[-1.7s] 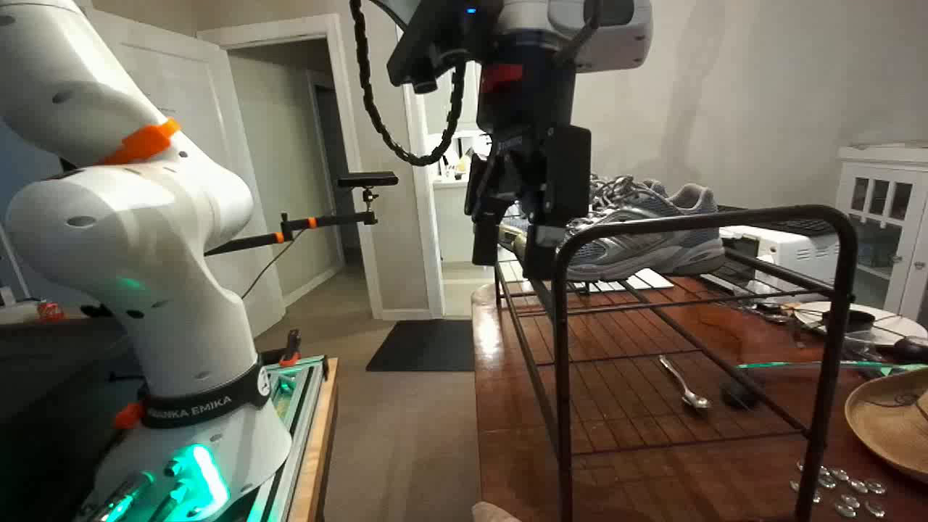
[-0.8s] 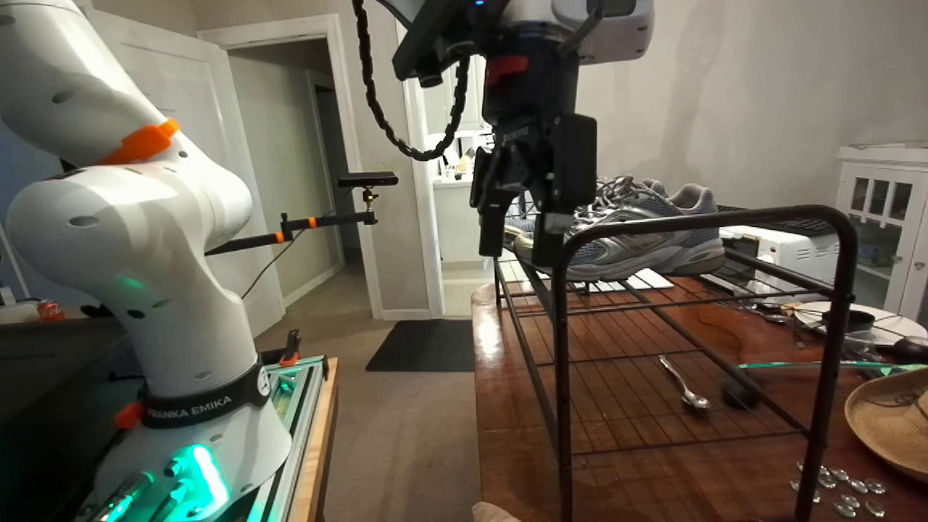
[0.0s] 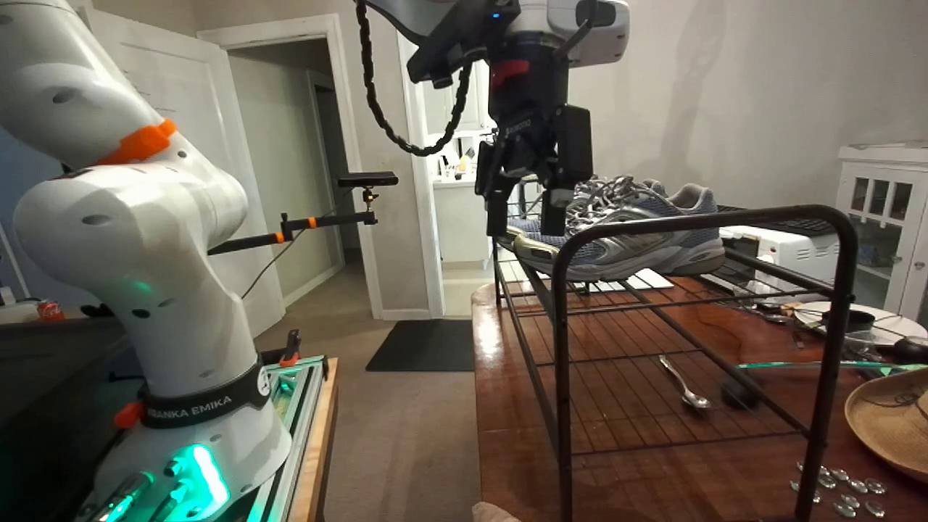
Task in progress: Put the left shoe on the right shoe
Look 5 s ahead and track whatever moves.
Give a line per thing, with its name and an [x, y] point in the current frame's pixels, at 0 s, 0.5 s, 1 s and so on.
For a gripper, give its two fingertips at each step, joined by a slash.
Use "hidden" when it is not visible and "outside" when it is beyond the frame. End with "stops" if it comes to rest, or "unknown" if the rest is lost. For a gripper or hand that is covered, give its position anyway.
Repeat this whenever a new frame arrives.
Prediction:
gripper: [553, 237]/[499, 238] [554, 221]/[501, 225] [556, 218]/[503, 223] [592, 200]/[536, 211] [587, 196]/[540, 201] [560, 206]/[526, 202] [563, 206]/[534, 202] [560, 212]/[533, 208] [564, 219]/[535, 218] [570, 225]/[544, 224] [570, 227]/[551, 227]

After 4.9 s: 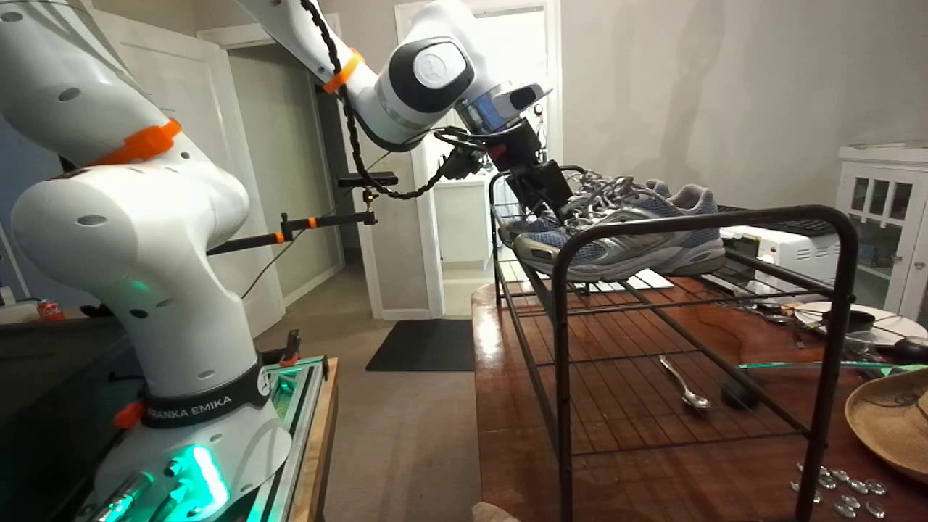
gray and blue running shoe: [592, 219] [593, 217] [594, 215] [590, 209] [590, 201] [591, 194] [592, 190] [580, 195] [574, 210] stops
gripper: [570, 227]/[550, 227] [571, 227]/[552, 226] [573, 224]/[554, 222] [570, 214]/[549, 213] [572, 196]/[550, 197] [576, 181]/[553, 183] [580, 171]/[556, 173] [570, 186]/[546, 188] [563, 222]/[538, 221] [580, 214]/[545, 213] [593, 210]/[560, 209]

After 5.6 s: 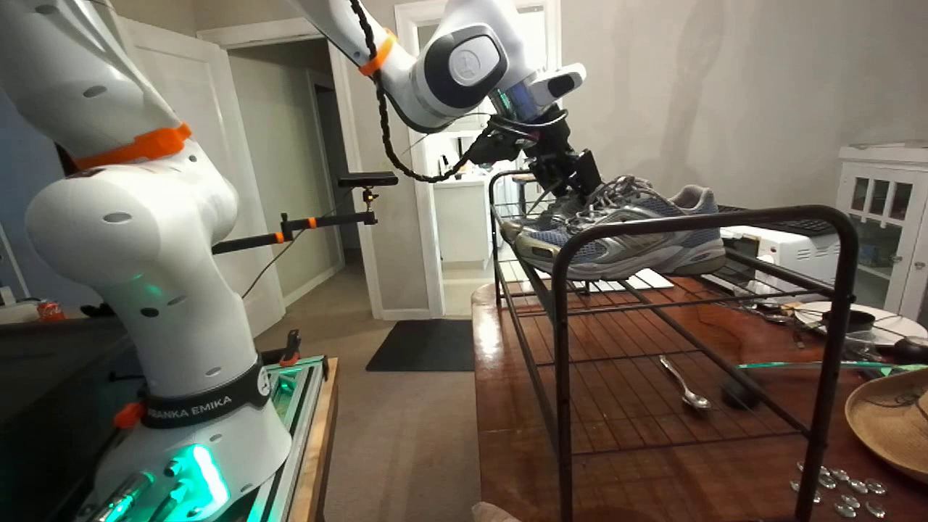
gray and blue running shoe: [579, 213] [579, 200] [579, 187] [589, 171] [608, 155] [622, 143] [624, 146] [625, 149] [625, 152] [621, 156] [619, 158]
gripper: [594, 213]/[572, 211] [594, 212]/[575, 209] [590, 188]/[570, 187] [594, 155]/[573, 157] [609, 138]/[587, 141] [628, 129]/[605, 135] [634, 136]/[609, 142] [632, 138]/[608, 145] [633, 139]/[598, 149] [630, 143]/[589, 156] [630, 141]/[589, 155]

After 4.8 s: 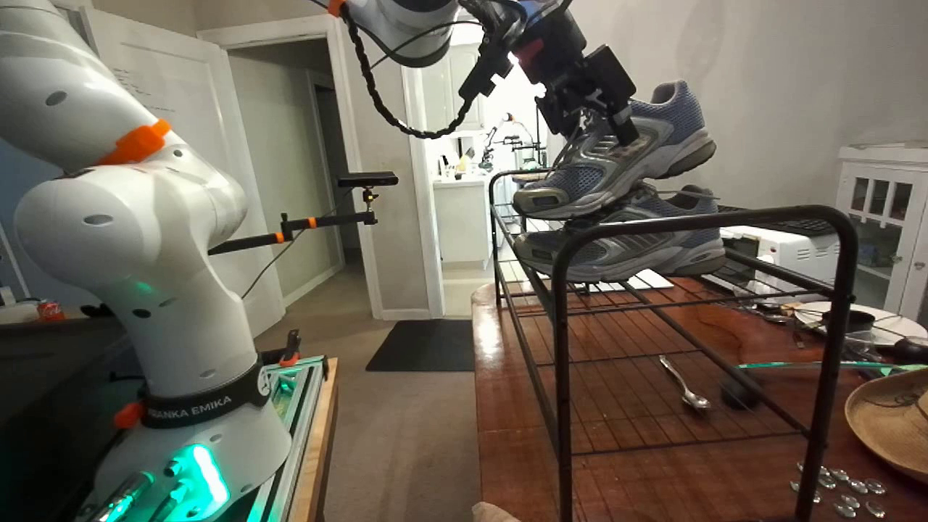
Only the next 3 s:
gripper: [630, 143]/[590, 156] [630, 138]/[589, 152] [629, 137]/[588, 151] [626, 135]/[586, 149] [615, 128]/[577, 143] [587, 111]/[554, 128] [547, 103]/[521, 121]

